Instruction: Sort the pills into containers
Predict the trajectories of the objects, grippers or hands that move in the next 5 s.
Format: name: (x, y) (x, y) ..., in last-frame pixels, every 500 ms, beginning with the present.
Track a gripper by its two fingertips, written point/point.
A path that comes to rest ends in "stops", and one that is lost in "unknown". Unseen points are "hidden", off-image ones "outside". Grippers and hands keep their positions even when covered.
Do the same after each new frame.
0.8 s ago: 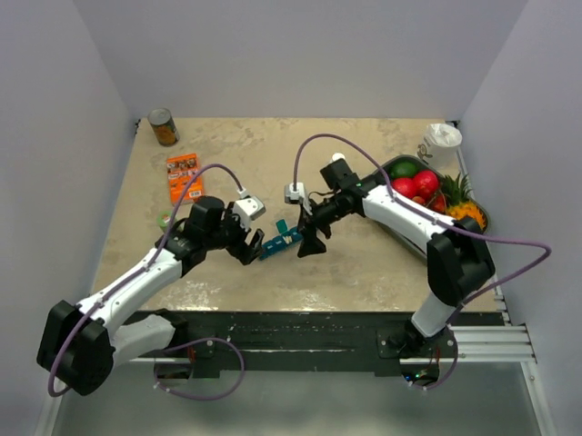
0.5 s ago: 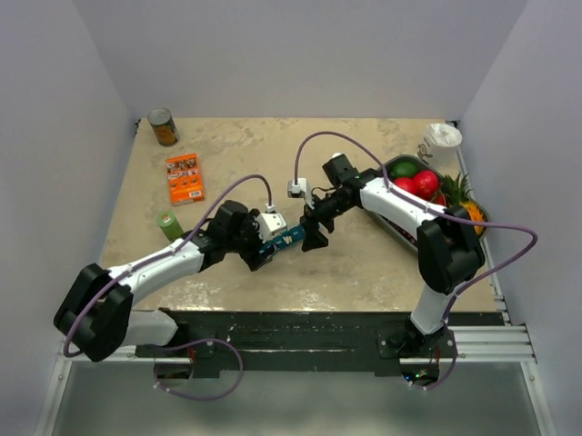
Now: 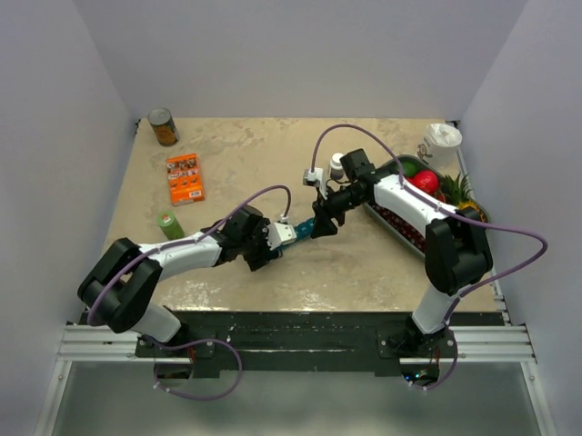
teal pill organizer: (296, 233) (297, 239) (305, 251) (308, 255) (308, 255) (309, 252) stops
robot's left gripper: (261, 242)/(268, 261) (267, 244)/(271, 257) (278, 254)/(280, 267) (279, 255)/(281, 268) (279, 255)/(281, 268) (281, 252)/(283, 265) (281, 252)/(284, 264) (280, 252)/(283, 264) (280, 251)/(283, 264) stops
robot's right gripper: (311, 236)/(313, 224) (308, 238)/(308, 235) (311, 229)/(313, 227) (303, 242)/(304, 240) (304, 248)/(304, 247) (302, 252)/(303, 251) (301, 245)/(302, 244) (305, 252)/(306, 252) (306, 248)/(306, 247) (306, 253)/(307, 252) (319, 230)/(320, 226)

